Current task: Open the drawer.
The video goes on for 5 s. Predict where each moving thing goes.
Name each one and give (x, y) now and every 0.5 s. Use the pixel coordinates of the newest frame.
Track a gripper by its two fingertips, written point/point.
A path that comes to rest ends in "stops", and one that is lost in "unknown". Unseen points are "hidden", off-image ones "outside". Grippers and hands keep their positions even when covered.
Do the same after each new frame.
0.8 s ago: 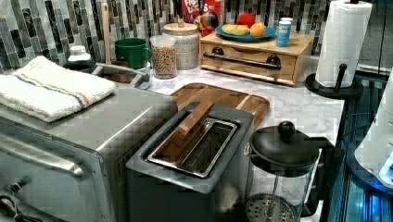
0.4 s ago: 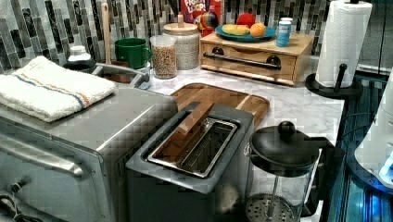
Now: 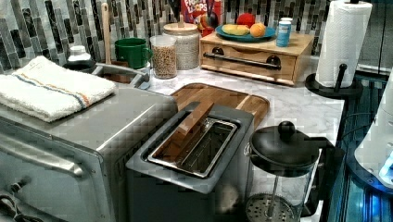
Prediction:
wooden drawer with black handle: (253, 57) (253, 57) (253, 57) (253, 57) (253, 57) (253, 57) (253, 57) (253, 57) (253, 57) (253, 58) (244, 65)
black robot gripper: (176, 19)/(209, 17) (190, 31)/(214, 26) (205, 41)/(221, 31) (220, 47)/(234, 36) (225, 53)/(239, 40) (222, 62)/(235, 49) (224, 72)/(237, 60) (225, 75)/(239, 62) (223, 74)/(239, 62) (220, 73)/(239, 63) (206, 85)/(225, 73)

